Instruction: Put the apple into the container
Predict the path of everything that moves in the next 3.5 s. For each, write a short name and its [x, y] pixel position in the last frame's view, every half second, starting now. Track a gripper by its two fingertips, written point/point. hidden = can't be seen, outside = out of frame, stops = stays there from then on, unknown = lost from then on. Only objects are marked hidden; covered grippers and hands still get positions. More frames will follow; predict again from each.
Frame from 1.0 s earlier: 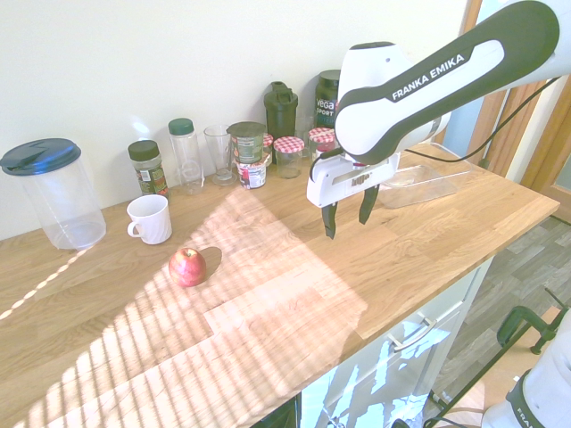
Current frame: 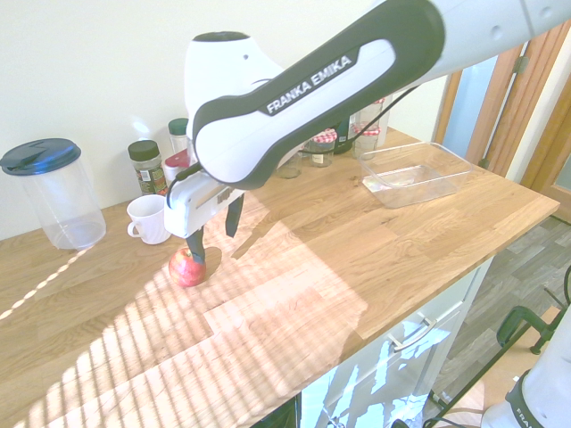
red apple: [187, 267] [187, 268] [186, 269] [226, 219] [265, 169] [339, 137] [396, 154] [409, 167]
robot gripper: [200, 262]/[230, 236] [177, 280]/[204, 250] [174, 286]/[198, 259] [212, 232]/[239, 212] [251, 179]/[280, 165] [326, 144]/[353, 135] [383, 160]/[410, 153] [396, 172]/[422, 166]

